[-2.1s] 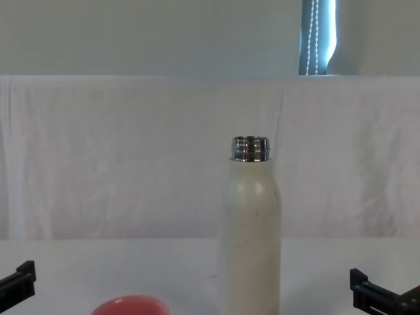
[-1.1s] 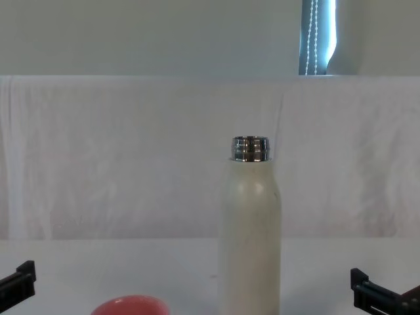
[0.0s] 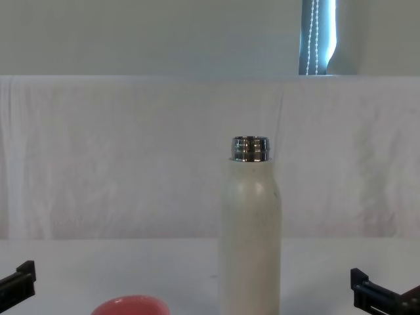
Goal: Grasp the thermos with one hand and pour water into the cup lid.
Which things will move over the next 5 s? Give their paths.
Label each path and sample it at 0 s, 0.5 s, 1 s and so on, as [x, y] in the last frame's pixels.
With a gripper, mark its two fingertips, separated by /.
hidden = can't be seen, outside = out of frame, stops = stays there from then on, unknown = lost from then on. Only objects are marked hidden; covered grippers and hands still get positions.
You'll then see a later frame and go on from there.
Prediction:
cream thermos with steel neck: [250, 236] [250, 236] [250, 236] [250, 236] [250, 236] [250, 236] [250, 236] [250, 236] [248, 236] [248, 234] [246, 225]
robot's right gripper: [354, 265]/outside [353, 264]/outside [318, 259]/[384, 248] [280, 257]/[343, 246] [254, 246]/[313, 237] [237, 241]/[296, 232] [230, 241]/[288, 231] [219, 240]/[276, 230] [214, 239]/[270, 231] [211, 236]/[266, 229] [207, 235]/[260, 230]

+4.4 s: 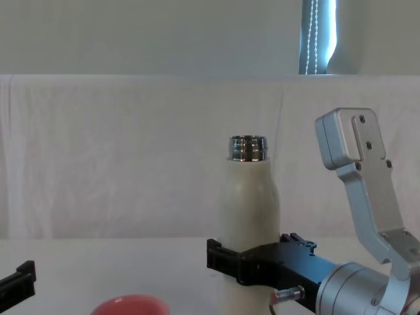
cream thermos with steel neck: [248, 236] [247, 227] [245, 218] [245, 216] [246, 217] [246, 217] [246, 217] [244, 217] [250, 220] [258, 225] [251, 229]
robot's right gripper: [211, 237]/[266, 230] [209, 236]/[261, 231] [207, 211]/[260, 205] [208, 209]/[261, 203] [209, 210]/[262, 204] [209, 210]/[262, 204] [209, 210]/[262, 204] [209, 210]/[262, 204] [210, 215]/[264, 201] [220, 233]/[271, 201] [217, 243]/[261, 196]

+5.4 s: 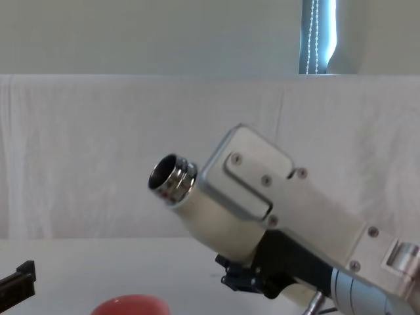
cream thermos with steel neck: [243, 234] [246, 239] [248, 243] [252, 247] [257, 249] [258, 247] [257, 243] [257, 238] [257, 237] [257, 235] [256, 234]
robot's right gripper: [214, 255]/[251, 198] [215, 276]/[240, 211] [221, 285]/[237, 218] [234, 284]/[244, 217] [240, 287]/[245, 221] [242, 284]/[245, 218] [241, 280]/[243, 214] [241, 275]/[242, 209] stops

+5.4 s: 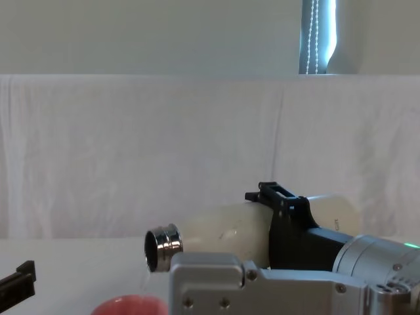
cream thermos with steel neck: [256, 232] [255, 228] [254, 228] [254, 228] [256, 229] [259, 229] [259, 235] [265, 231] [272, 226] [274, 223] [275, 222]
robot's right gripper: [239, 268]/[243, 202] [234, 263]/[245, 198] [231, 263]/[247, 197] [230, 263]/[246, 197] [233, 264]/[249, 198] [233, 260]/[256, 195] [229, 253]/[265, 195] [223, 245]/[271, 202] [233, 232]/[286, 208] [236, 221]/[289, 211] [237, 216]/[290, 209]

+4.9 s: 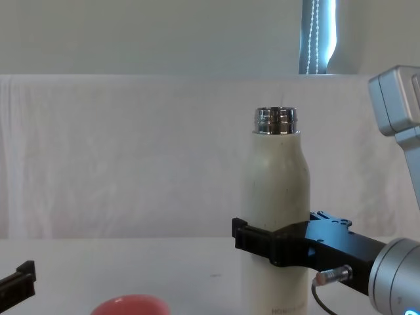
cream thermos with steel neck: [276, 222] [272, 225] [268, 228] [260, 229] [254, 230] [253, 232] [253, 234] stops
robot's right gripper: [236, 216]/[289, 209] [241, 218]/[294, 212] [236, 223]/[287, 217] [224, 223]/[275, 218] [219, 225]/[270, 220] [218, 227]/[268, 222] [218, 231]/[269, 225] [217, 233]/[269, 227] [218, 231]/[271, 225] [228, 231]/[282, 225] [238, 234]/[294, 228]

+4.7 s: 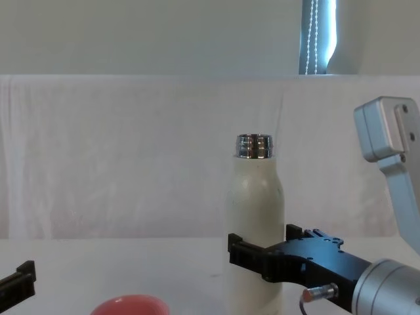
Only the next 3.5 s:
robot's right gripper: [232, 232]/[287, 226] [243, 236]/[299, 230] [259, 243]/[317, 235] [282, 247]/[344, 235] [307, 267]/[372, 255] [314, 276]/[380, 263] stops

